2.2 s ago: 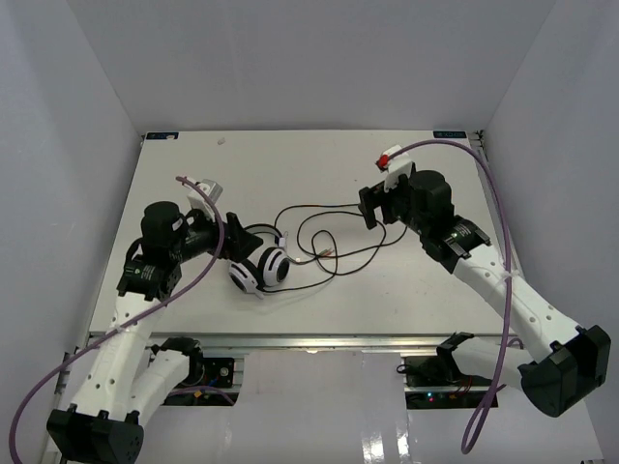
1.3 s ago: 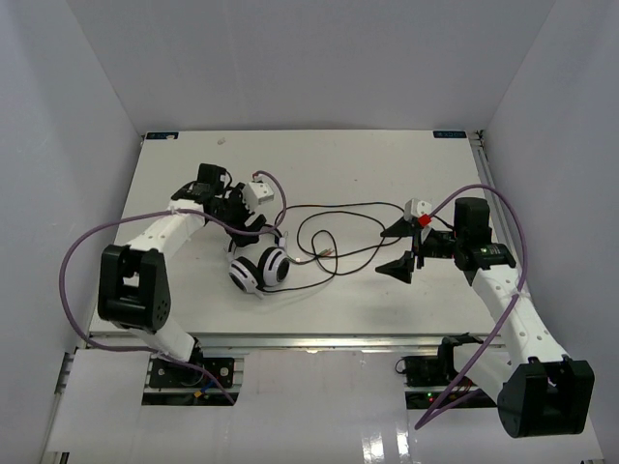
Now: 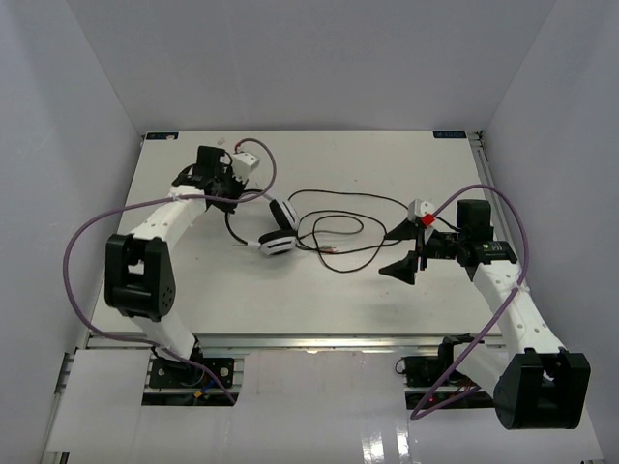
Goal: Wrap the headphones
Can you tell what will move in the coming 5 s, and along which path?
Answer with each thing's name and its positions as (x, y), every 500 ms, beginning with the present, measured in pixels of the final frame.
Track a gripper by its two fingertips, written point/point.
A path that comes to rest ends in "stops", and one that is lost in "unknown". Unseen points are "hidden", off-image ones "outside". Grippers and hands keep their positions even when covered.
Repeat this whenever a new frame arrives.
white and black headphones: (265, 224) (280, 225) (279, 223) (272, 195) (245, 141) (256, 141) (308, 208) (316, 234) (329, 230) (334, 196) (342, 219)
black headphone cable: (344, 229) (352, 227) (355, 236) (349, 232) (336, 218) (336, 219) (343, 223) (343, 223) (345, 221) stops
robot's left gripper: (237, 206)/(237, 206) (242, 221)/(242, 221) (242, 228)/(242, 228) (239, 198)/(239, 198) (217, 161)/(217, 161) (217, 147)/(217, 147) (261, 203)/(261, 203) (285, 231)/(285, 231) (288, 229)/(288, 229) (304, 204)/(304, 204) (306, 222)/(306, 222)
robot's right gripper: (378, 269)/(382, 238) (343, 239)/(339, 203) (320, 220)/(315, 184) (309, 247)/(298, 219) (302, 270)/(292, 251) (274, 241)/(274, 241) (339, 188)/(339, 188) (339, 173)/(339, 173) (328, 186)/(328, 185) (319, 199)/(319, 198) (349, 164)/(349, 163)

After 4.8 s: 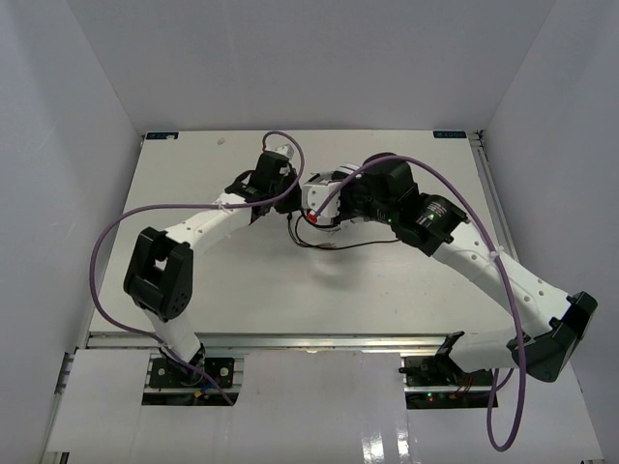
white and black headphones: (337, 197) (348, 242) (350, 241) (352, 198) (351, 147) (325, 112) (301, 122) (316, 179) (324, 214) (331, 241) (348, 194)
black headphone cable: (344, 219) (354, 219) (356, 216) (349, 211) (342, 205) (339, 203) (337, 222) (338, 230) (347, 232) (355, 217) (344, 215)
robot's left gripper: (308, 205)/(308, 205) (314, 225)/(314, 225) (319, 216)/(319, 216) (325, 196)/(325, 196) (308, 140)/(308, 140) (275, 123)/(275, 123) (244, 125)/(245, 125) (275, 176)/(275, 176) (285, 202)/(285, 202) (296, 223)/(296, 223) (312, 174)/(312, 174)
robot's right gripper: (329, 187)/(329, 186) (334, 166)/(334, 165) (343, 167)/(343, 166) (333, 190)/(333, 182) (332, 229)/(328, 225) (328, 243)/(327, 242) (313, 201)/(313, 201) (346, 186)/(346, 186) (360, 172)/(361, 168) (355, 166)/(358, 159) (332, 216)/(331, 206)

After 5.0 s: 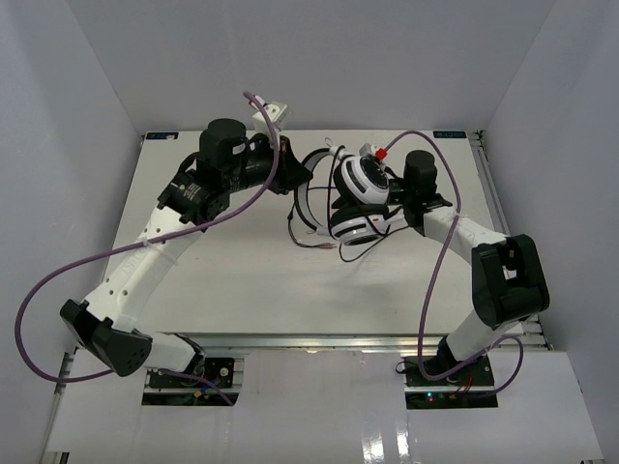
white and black headphones: (348, 195) (345, 170) (344, 165) (345, 164) (339, 134) (314, 119) (309, 182) (322, 227) (347, 216) (334, 134) (295, 101)
black headphone cable: (344, 216) (341, 207) (343, 200) (339, 199) (332, 187) (325, 190) (330, 209) (342, 222) (342, 215) (328, 174) (310, 159)
robot's left gripper: (312, 174)/(312, 174) (303, 149)/(303, 149) (301, 150)/(301, 150) (301, 150)/(301, 150) (289, 134)/(289, 134) (261, 122)/(261, 122) (246, 164)/(246, 164) (292, 232)/(292, 232) (318, 203)/(318, 203) (300, 116)/(300, 116) (244, 120)/(244, 120)
robot's right gripper: (332, 216)/(331, 206) (318, 227)/(318, 215) (351, 192)/(368, 174) (327, 238)/(328, 208) (324, 277)/(322, 270) (334, 298)/(334, 298) (343, 215)/(343, 214) (347, 173)/(347, 173) (342, 218)/(342, 216) (318, 264)/(315, 260) (320, 268)/(319, 266)

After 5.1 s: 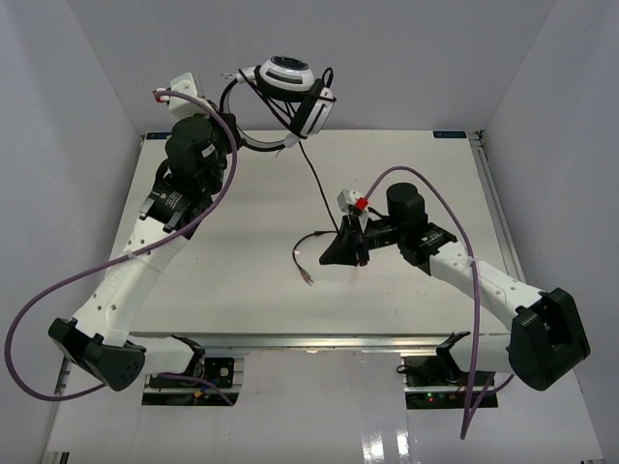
white and black headphones: (283, 99) (295, 173) (331, 243) (340, 199) (315, 138) (298, 103) (316, 198) (336, 221) (339, 191) (325, 171) (301, 208)
black headphone cable: (305, 159) (315, 205) (341, 237) (334, 213) (323, 182) (317, 164) (330, 210) (338, 216) (337, 200) (329, 189) (311, 219)
robot's left gripper: (230, 115)/(230, 115) (256, 183)/(256, 183) (299, 221)/(299, 221) (309, 155)/(309, 155) (282, 74)/(282, 74) (244, 127)/(244, 127) (285, 207)/(285, 207) (302, 194)/(302, 194) (314, 153)/(315, 153) (270, 187)/(270, 187) (265, 232)/(266, 232)
robot's right gripper: (318, 260)/(318, 260) (339, 192)/(339, 192) (357, 176)/(357, 175) (341, 223)/(341, 222) (327, 250)/(326, 248) (325, 209)/(325, 208) (350, 175)/(351, 174) (350, 184)/(351, 181) (335, 205)/(334, 201) (327, 236)/(327, 235) (315, 246)/(316, 246)

